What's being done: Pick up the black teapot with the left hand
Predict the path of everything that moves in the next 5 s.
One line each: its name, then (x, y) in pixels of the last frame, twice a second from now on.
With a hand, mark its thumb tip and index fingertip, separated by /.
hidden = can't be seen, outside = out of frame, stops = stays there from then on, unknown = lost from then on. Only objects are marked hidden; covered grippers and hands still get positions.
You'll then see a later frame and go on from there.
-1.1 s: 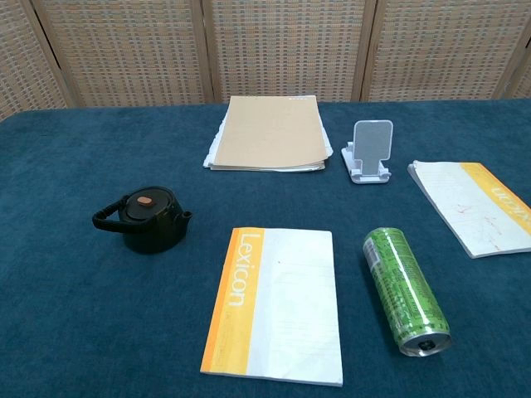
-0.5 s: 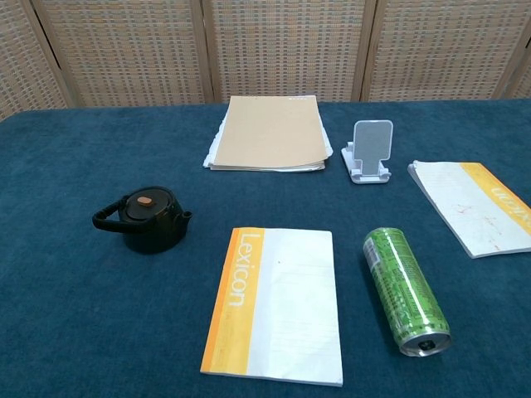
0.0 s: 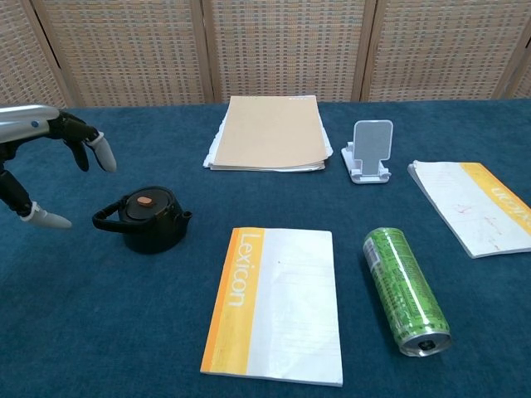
black teapot: (149, 220) (149, 220) (149, 220) (149, 220) (149, 220) (145, 222) (131, 233) (99, 241) (71, 232) (58, 226) (45, 222)
left robot hand: (71, 225)/(112, 171) (97, 250)/(129, 206) (108, 261)/(140, 218) (105, 276)/(138, 231) (109, 284)/(136, 244) (109, 283)/(115, 244) (103, 268)/(66, 218) (95, 242)/(35, 194) (79, 204)/(10, 178) (61, 150)/(10, 167) (59, 147)/(9, 165)

